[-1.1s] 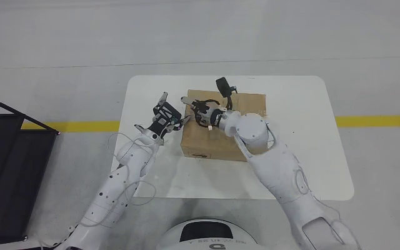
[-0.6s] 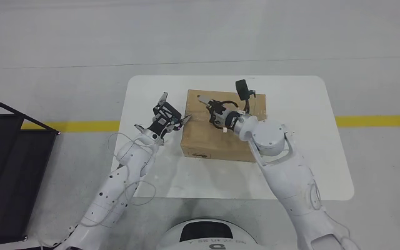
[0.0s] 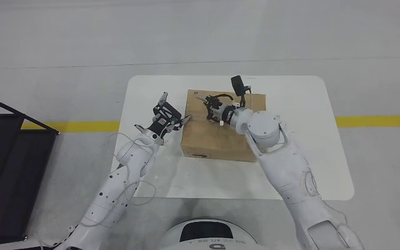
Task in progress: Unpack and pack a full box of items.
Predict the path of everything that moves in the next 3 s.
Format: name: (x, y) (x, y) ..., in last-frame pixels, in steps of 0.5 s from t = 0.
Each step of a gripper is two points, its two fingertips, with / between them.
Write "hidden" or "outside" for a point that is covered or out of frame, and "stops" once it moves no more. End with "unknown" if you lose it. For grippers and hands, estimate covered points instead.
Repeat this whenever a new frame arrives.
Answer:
robot's left gripper: (163, 93)/(191, 117) (163, 93)/(191, 117) (163, 93)/(191, 117) (163, 93)/(191, 117) (163, 93)/(191, 117) (163, 93)/(191, 117) (155, 89)/(186, 112)
robot's right gripper: (195, 92)/(211, 113) (216, 95)/(231, 117) (232, 93)/(245, 116) (244, 93)/(256, 118) (258, 94)/(266, 120) (271, 93)/(275, 120) (299, 87)/(291, 115)

